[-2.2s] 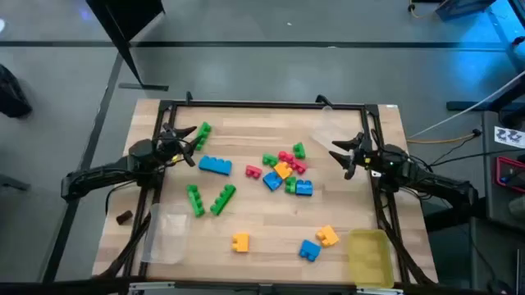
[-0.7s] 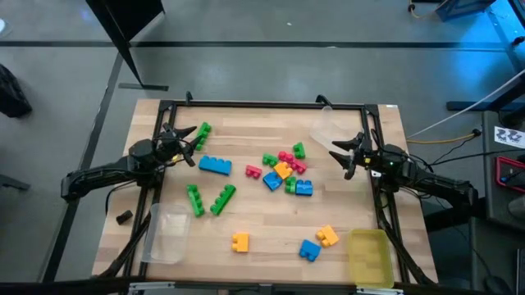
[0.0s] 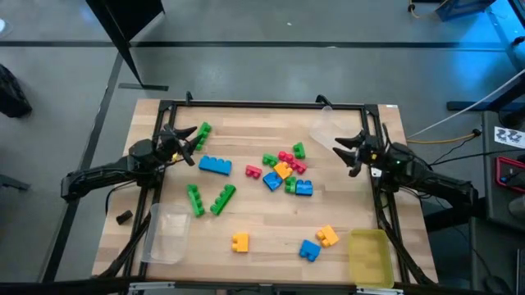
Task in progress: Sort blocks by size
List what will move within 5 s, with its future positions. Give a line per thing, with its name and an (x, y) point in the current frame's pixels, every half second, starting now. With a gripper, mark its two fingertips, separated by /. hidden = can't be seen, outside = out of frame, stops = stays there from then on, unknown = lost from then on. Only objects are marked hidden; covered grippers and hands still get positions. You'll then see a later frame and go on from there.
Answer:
robot's right gripper: (332, 148)/(334, 140) (336, 148)/(337, 139) (321, 158)/(320, 147) (313, 181)/(312, 170) (308, 195)/(307, 184) (306, 195)/(306, 184) (305, 194)/(305, 184) (303, 193)/(303, 185) (302, 192)/(302, 182) (310, 163)/(311, 153) (330, 135)/(333, 125)

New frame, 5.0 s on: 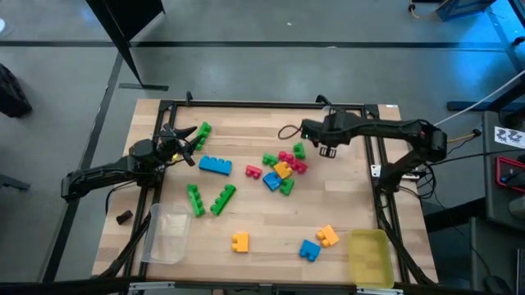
small green block: (299, 151) (299, 151) (299, 151) (299, 151) (299, 151) (299, 151) (299, 151) (299, 151) (304, 147) (308, 144) (308, 144)
narrow red block: (286, 157) (286, 157) (286, 157) (286, 157) (286, 157) (286, 157) (286, 157) (286, 157) (279, 150) (274, 143) (274, 143)
robot's right gripper: (330, 135)/(333, 125) (333, 132)/(336, 123) (331, 135)/(336, 122) (329, 139)/(336, 127) (306, 156)/(312, 143) (300, 168)/(307, 157) (301, 171)/(309, 160) (302, 170)/(308, 163) (304, 169)/(305, 169) (303, 177)/(305, 173) (294, 172)/(300, 163)

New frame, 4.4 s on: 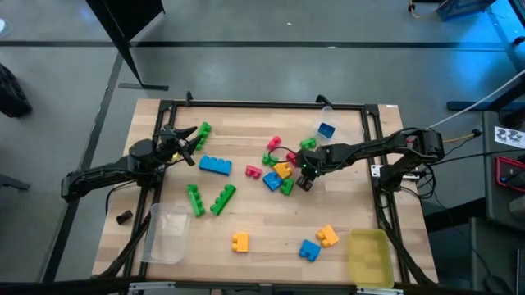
square red block: (295, 161) (295, 159) (294, 158) hidden hidden hidden hidden hidden hidden hidden (363, 256)
robot's left gripper: (197, 129)/(202, 135) (197, 129)/(202, 135) (197, 129)/(202, 135) (197, 129)/(202, 135) (197, 129)/(202, 135) (197, 129)/(202, 135) (197, 129)/(202, 135) (197, 129)/(202, 135) (199, 130)/(203, 137) (201, 142)/(204, 151) (213, 157)/(213, 165)
robot's right gripper: (303, 174)/(305, 172) (297, 176)/(303, 168) (291, 162)/(297, 153) (294, 163)/(299, 155) (298, 162)/(303, 156) (302, 183)/(306, 176) (316, 220)/(321, 212) (352, 246)/(360, 239) (372, 256)/(378, 248) stops

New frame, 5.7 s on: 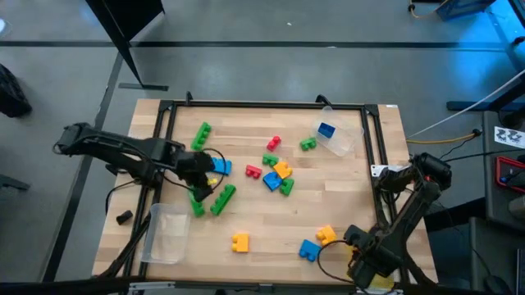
long green block: (223, 200) (223, 200) (223, 200) (222, 202) (218, 211) (213, 219) (210, 224) (208, 226) (208, 226) stops
robot's left gripper: (210, 185)/(213, 192) (216, 192)/(221, 199) (223, 195)/(228, 201) (224, 196)/(228, 203) (235, 197)/(238, 202) (206, 208)/(207, 213) (200, 217)/(201, 222) (213, 210)/(216, 221) (216, 212)/(220, 222) (215, 211)/(219, 222) (215, 218)/(217, 224)
robot's right gripper: (363, 253)/(373, 240) (369, 236)/(375, 221) (365, 237)/(371, 222) (364, 237)/(371, 222) (339, 233)/(346, 217) (313, 231)/(318, 214) (304, 222)/(309, 205) stops

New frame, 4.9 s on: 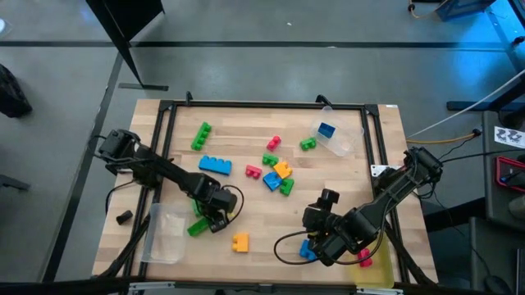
long green block: (203, 225) (205, 233) (187, 231) (168, 229) stops
square yellow block: (240, 243) (240, 243) (240, 243) (240, 243) (240, 243) (240, 243) (240, 243) (241, 243) (242, 243) (248, 238) (266, 214)
robot's left gripper: (215, 215)/(217, 222) (219, 230)/(220, 235) (178, 230)/(179, 237) (171, 220)/(171, 230) (171, 215)/(171, 226) (225, 224)/(224, 234) (235, 228)/(233, 238) (237, 232)/(235, 243) (239, 231)/(237, 242) (242, 234)/(242, 239) (264, 210)/(264, 215)

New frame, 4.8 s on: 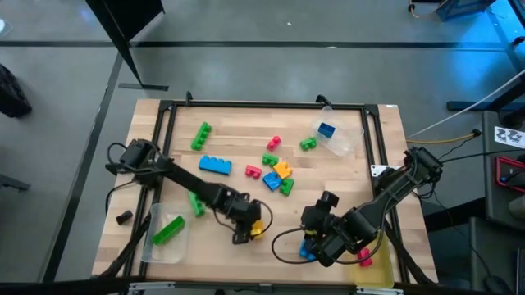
square yellow block: (255, 229) (281, 192) (295, 158) (298, 154) (298, 153) (303, 146) (317, 131) (327, 122) (333, 129) (339, 142) (343, 143)
robot's left gripper: (253, 223)/(253, 228) (278, 187)/(277, 191) (291, 151)/(291, 156) (292, 146)/(293, 152) (293, 146)/(294, 152) (294, 146)/(294, 153) (286, 149)/(288, 161) (279, 153)/(280, 163) (279, 154)/(280, 162) (266, 138)/(267, 143) (261, 130)/(262, 135)
robot's right gripper: (301, 226)/(308, 210) (326, 190)/(335, 175) (330, 153)/(340, 146) (308, 154)/(315, 148) (295, 159)/(301, 153) (296, 156)/(299, 152) (309, 142)/(313, 139) (326, 126)/(332, 123) (325, 128)/(336, 124) (310, 136)/(317, 125) (306, 149)/(309, 136)

